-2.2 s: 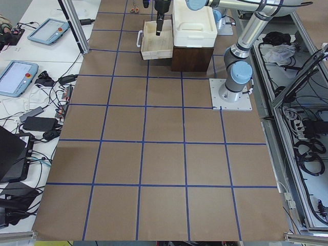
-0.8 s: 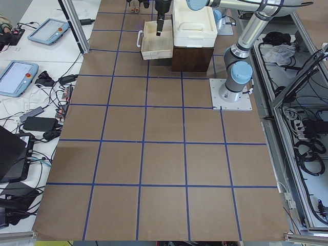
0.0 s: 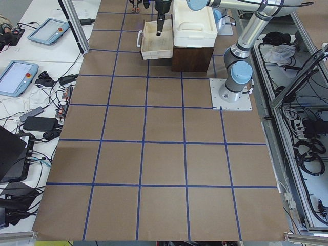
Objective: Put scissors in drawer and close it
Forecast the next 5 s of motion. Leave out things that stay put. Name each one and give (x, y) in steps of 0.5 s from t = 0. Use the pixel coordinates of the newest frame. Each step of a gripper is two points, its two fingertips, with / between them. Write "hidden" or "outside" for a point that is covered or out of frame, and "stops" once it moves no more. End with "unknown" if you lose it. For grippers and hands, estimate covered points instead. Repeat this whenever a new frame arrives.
orange-handled scissors: (135, 8) hidden hidden hidden hidden (147, 13) (151, 27) (154, 36) (154, 39) (154, 44) (154, 44)
left gripper: (134, 7)/(137, 7) outside outside outside outside (146, 11)/(149, 11) (150, 25)/(153, 25) (153, 34)/(155, 34) (151, 34)/(156, 34) (146, 27)/(158, 27) outside
right gripper: (158, 36)/(159, 35) (159, 36)/(159, 35) (159, 36)/(159, 35) (159, 36)/(159, 35) (159, 36)/(159, 35) (159, 36)/(159, 35) (159, 36)/(159, 35) (159, 36)/(159, 35) (159, 36)/(159, 35) (159, 36)/(159, 35) (151, 38)/(152, 36)

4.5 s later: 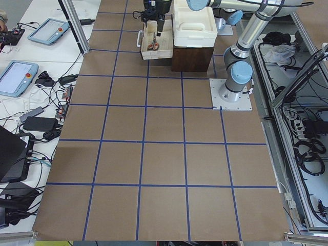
right gripper: (159, 36)/(159, 35) (151, 38)/(152, 36) (144, 38)/(144, 36) (135, 34)/(136, 32) (131, 34)/(131, 33) (130, 39)/(130, 37) (129, 44)/(129, 42) (130, 47)/(130, 46) (132, 50)/(132, 48) (133, 51)/(133, 50) (135, 51)/(135, 50)

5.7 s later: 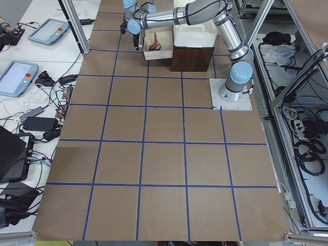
orange-handled scissors: (155, 44) (158, 43) (161, 43) (164, 43) hidden hidden hidden hidden hidden hidden hidden
wooden drawer with white handle: (159, 39) (162, 39) (165, 39) (169, 39) (176, 39) (181, 38) (183, 38) (185, 38) stops
right gripper: (137, 50)/(137, 49) (140, 48)/(140, 46) (144, 46)/(144, 44) (147, 44)/(147, 42) (153, 42)/(153, 41) (158, 41)/(158, 40) (158, 41)/(158, 39) (158, 40)/(158, 39) (157, 37)/(157, 35) (155, 28)/(155, 26) (153, 26)/(153, 25)

